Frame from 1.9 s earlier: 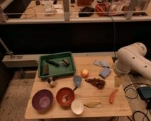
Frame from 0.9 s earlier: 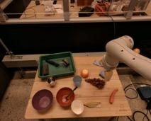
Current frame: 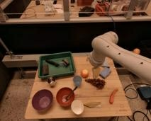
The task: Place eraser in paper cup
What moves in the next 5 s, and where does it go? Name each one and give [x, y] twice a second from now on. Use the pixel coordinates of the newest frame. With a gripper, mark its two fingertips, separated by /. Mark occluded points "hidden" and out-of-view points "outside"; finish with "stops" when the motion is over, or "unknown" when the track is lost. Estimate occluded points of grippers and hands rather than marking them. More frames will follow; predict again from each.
robot's right gripper: [94, 79]/[87, 63] [90, 77]/[83, 62] [86, 76]/[78, 61] [83, 74]/[75, 60] [79, 73]/[70, 59] [75, 72]/[66, 58] [71, 71]/[61, 58] [67, 71]/[57, 58] [63, 71]/[53, 59] [60, 71]/[50, 59] [56, 72]/[47, 61]

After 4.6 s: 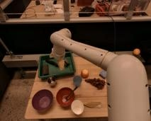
robot's right gripper: [60, 71]/[50, 60] [56, 72]/[46, 62] [54, 75]/[44, 65] [56, 72]/[45, 63] [57, 69]/[45, 62] [57, 68]/[44, 63] [54, 68]/[43, 64] [53, 69]/[43, 65] [52, 71]/[41, 67] [52, 71]/[41, 67] [51, 72]/[40, 68]

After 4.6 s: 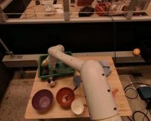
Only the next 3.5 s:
dark rectangular eraser: [46, 70] [46, 70] [46, 70] [46, 69] [46, 68] [47, 67] [47, 66] [48, 65]
robot's right gripper: [52, 71]/[41, 67] [51, 72]/[40, 68] [49, 72]/[41, 69] [49, 72]/[42, 70] [47, 71]/[44, 70] [47, 71]/[45, 70] [48, 68]/[47, 67] [49, 66]/[49, 66]

